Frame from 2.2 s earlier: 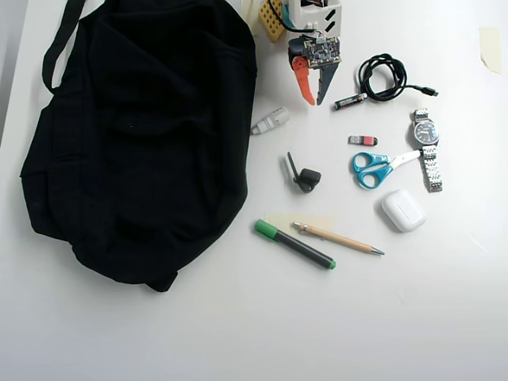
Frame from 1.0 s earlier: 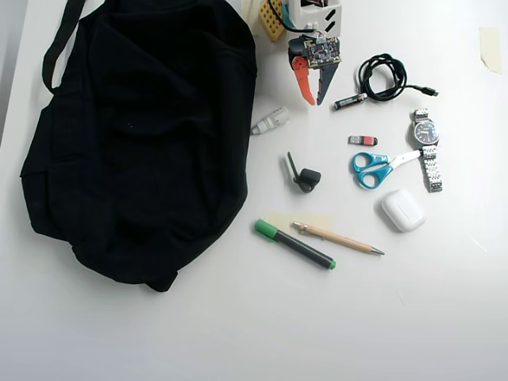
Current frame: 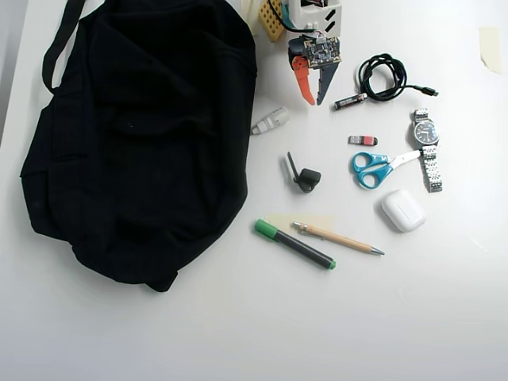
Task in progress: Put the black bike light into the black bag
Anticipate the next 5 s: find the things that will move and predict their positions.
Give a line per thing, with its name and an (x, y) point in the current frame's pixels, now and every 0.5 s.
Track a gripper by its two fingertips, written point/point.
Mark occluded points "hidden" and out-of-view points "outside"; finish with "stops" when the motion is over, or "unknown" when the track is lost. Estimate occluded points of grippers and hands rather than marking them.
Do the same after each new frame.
orange and dark grey gripper: (313, 104)/(318, 105) (317, 109)/(323, 109) (329, 133)/(339, 131) (340, 158)/(354, 154) (325, 180)/(355, 174) (284, 185)/(340, 182) (271, 176)/(336, 175) (273, 173)/(332, 171) (287, 182)/(337, 177) (285, 183)/(330, 180) (283, 184)/(323, 184)

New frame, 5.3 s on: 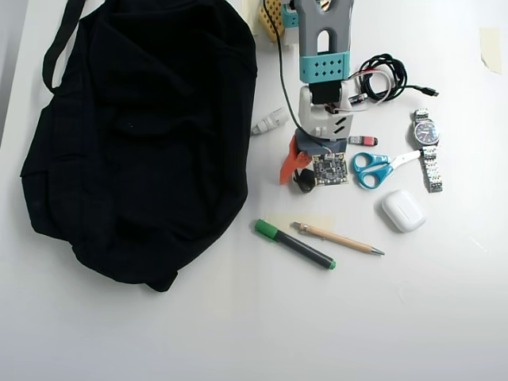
black bike light with strap: (305, 178) (305, 179) (310, 179) (314, 172) (285, 151) (235, 120) (184, 104) (152, 112) stops
orange and dark grey gripper: (282, 184)/(319, 186) (285, 188)/(319, 187) (305, 191)/(320, 190) (307, 184)/(322, 183) (277, 162)/(293, 162) (225, 129)/(242, 131) (174, 109)/(189, 117) (129, 119)/(156, 138) (292, 81)/(300, 83) (344, 91)/(350, 91) (338, 106)/(345, 106)

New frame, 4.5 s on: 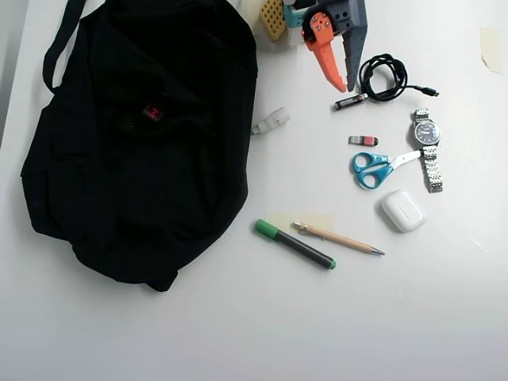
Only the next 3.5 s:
orange and dark grey gripper: (344, 91)/(350, 91) (338, 106)/(345, 106) (322, 108)/(328, 109) (316, 105)/(321, 105) (312, 101)/(318, 101) (310, 98)/(315, 98) stops

